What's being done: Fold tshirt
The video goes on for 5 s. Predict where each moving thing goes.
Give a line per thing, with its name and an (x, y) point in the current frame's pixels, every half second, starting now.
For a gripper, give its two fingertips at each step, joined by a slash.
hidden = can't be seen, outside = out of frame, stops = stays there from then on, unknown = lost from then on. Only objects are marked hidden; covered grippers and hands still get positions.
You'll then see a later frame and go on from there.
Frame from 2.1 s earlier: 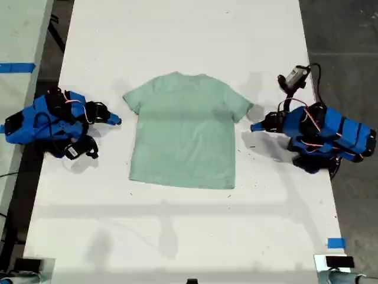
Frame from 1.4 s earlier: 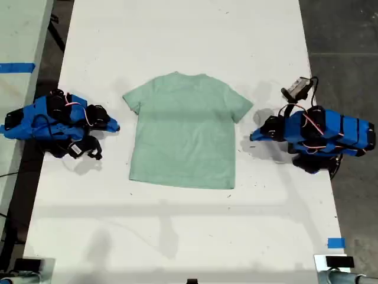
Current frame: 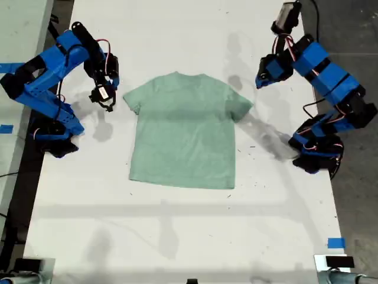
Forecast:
mint green t-shirt: (185, 130) (185, 130) (185, 130) (191, 127) (190, 127) (189, 128) (188, 128) (188, 128) (187, 127) (185, 126) (178, 123)
left gripper: (117, 88)/(115, 89) (117, 88)/(115, 90) (118, 89)/(116, 91) (118, 89)/(116, 91) (119, 89)/(117, 91) (120, 90)/(117, 92) (123, 92)/(116, 93) (138, 88)/(119, 91) (146, 88)/(129, 91) (145, 93)/(142, 96) (143, 83)/(140, 86)
right gripper: (257, 86)/(259, 88) (245, 97)/(255, 97) (234, 108)/(250, 106) (243, 103)/(245, 104) (221, 108)/(224, 109) (200, 113)/(203, 114) (193, 100)/(210, 100) (213, 95)/(230, 94) (224, 98)/(241, 97) (231, 98)/(247, 98) (233, 101)/(248, 101)

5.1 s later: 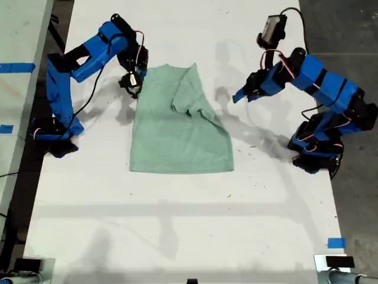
mint green t-shirt: (177, 122) (179, 123) (180, 124) (181, 125) (182, 125) (184, 125) (187, 126) (185, 126) (182, 125) stops
left gripper: (142, 81)/(140, 83) (151, 88)/(140, 88) (159, 96)/(141, 93) (163, 105)/(140, 100) (159, 118)/(136, 113) (155, 130)/(133, 125) (155, 130)/(133, 125) (155, 130)/(133, 125) (153, 132)/(131, 126) (154, 137)/(132, 131) (156, 140)/(141, 137)
right gripper: (233, 101)/(249, 101) (233, 104)/(249, 104) (233, 107)/(249, 107) (231, 115)/(246, 115) (228, 131)/(241, 129) (224, 146)/(236, 143) (225, 144)/(227, 144) (209, 145)/(211, 145) (194, 151)/(203, 150) (196, 148)/(216, 145) (206, 145)/(227, 142)

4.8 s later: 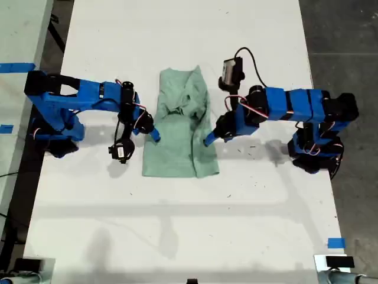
mint green t-shirt: (181, 125) (177, 125) (168, 127) (174, 127) (176, 126) (178, 126) (178, 126) (178, 126) (178, 126) (177, 125) (180, 128)
left gripper: (158, 141)/(136, 135) (152, 139)/(148, 139) (145, 128)/(142, 129) (166, 130)/(163, 130) (167, 133)/(156, 131) (169, 137)/(148, 131) (155, 150)/(131, 144) (157, 153)/(133, 146) (162, 158)/(141, 151) (158, 157)/(150, 154) (160, 159)/(157, 159)
right gripper: (205, 145)/(226, 142) (208, 146)/(229, 143) (206, 147)/(227, 144) (209, 149)/(229, 146) (210, 149)/(230, 146) (211, 149)/(232, 146) (200, 160)/(220, 156) (188, 165)/(208, 161) (187, 169)/(202, 165) (188, 169)/(195, 167) (193, 171)/(196, 171)

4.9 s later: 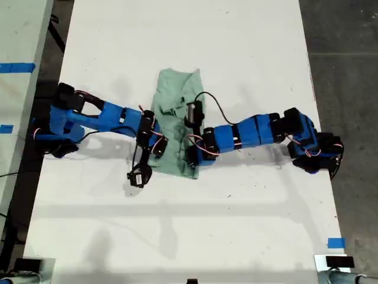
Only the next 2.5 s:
mint green t-shirt: (178, 124) (184, 145) (183, 117) (183, 115) (183, 113) (183, 111)
left gripper: (158, 155)/(155, 155) (168, 173)/(165, 174) (169, 113)/(166, 114) (152, 119)/(150, 120) (136, 125)/(134, 127) (122, 130)/(121, 132)
right gripper: (191, 168)/(194, 167) (201, 183)/(204, 183) (198, 124)/(201, 124) (217, 129)/(219, 130) (236, 134)/(237, 136) (251, 138)/(252, 141)

